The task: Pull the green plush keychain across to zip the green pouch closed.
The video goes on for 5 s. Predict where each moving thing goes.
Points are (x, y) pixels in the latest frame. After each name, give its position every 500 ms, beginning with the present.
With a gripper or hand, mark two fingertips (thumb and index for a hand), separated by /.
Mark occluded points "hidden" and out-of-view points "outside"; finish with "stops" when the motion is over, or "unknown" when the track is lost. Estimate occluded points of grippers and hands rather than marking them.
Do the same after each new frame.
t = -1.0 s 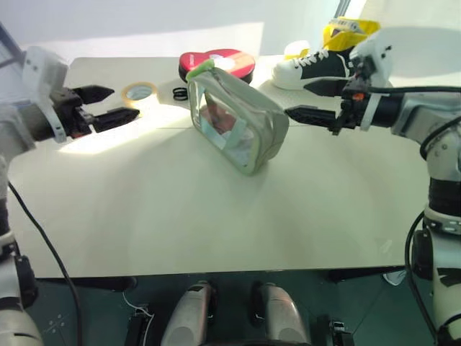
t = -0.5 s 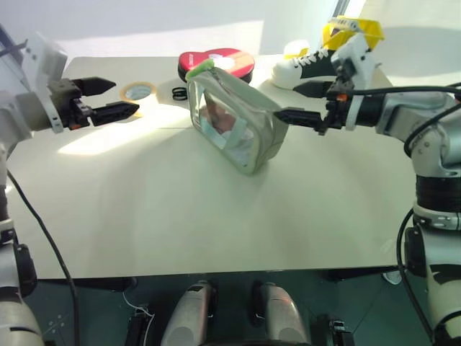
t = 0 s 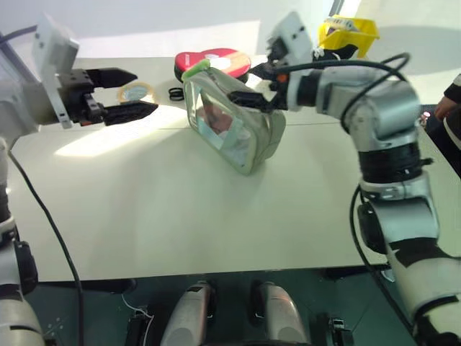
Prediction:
green pouch with clear window: (233, 120) (228, 121) (214, 120) (212, 136) (202, 143) stops
green plush keychain: (196, 69) (191, 70) (161, 88) (152, 114) (142, 130) (138, 120) (142, 119) (147, 115) (146, 114) (147, 113) (148, 111)
left gripper: (138, 77)/(158, 105) (147, 79)/(166, 112) (139, 75)/(161, 109) (137, 78)/(158, 110) (138, 77)/(160, 110) (120, 99)/(143, 128) (121, 108)/(144, 132) (128, 120)/(140, 132) (133, 110)/(137, 115) (131, 109)/(145, 122) (140, 117)/(145, 122)
right gripper: (248, 71)/(228, 96) (225, 99)/(212, 119) (215, 105)/(218, 113) (223, 123)/(222, 130) (210, 130)/(214, 147) (254, 104)/(254, 134) (247, 119)/(245, 135) (242, 128)/(239, 135) stops
human hand: (435, 114)/(440, 120) (429, 113)/(434, 120) (431, 114)/(437, 121) (426, 111)/(431, 118) (426, 112)/(431, 119) outside outside (425, 114)/(430, 120) (423, 113)/(429, 121) (425, 114)/(431, 121) (429, 114)/(434, 122)

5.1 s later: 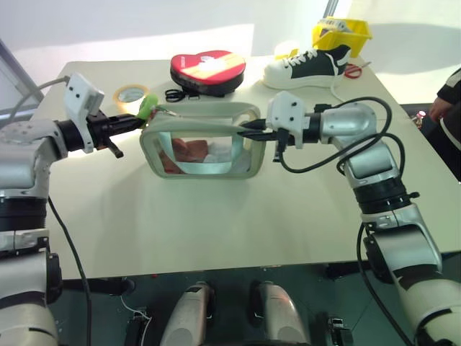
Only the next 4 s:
green plush keychain: (148, 110) (163, 107) (181, 107) (187, 108) (187, 108) (197, 106) (234, 97) (271, 88) (290, 107)
left gripper: (142, 118)/(145, 122) (144, 121)/(152, 131) (144, 127)/(160, 147) (144, 132)/(159, 148) (149, 137)/(156, 145) (153, 139)/(156, 143) (155, 139)/(158, 143) stops
right gripper: (240, 125)/(237, 133) (239, 126)/(236, 133) (238, 126)/(235, 133) (232, 108)/(228, 120) (220, 62)/(213, 87) (208, 64)/(195, 86) (245, 71)/(236, 86) (281, 79)/(277, 86) (298, 104)/(297, 108)

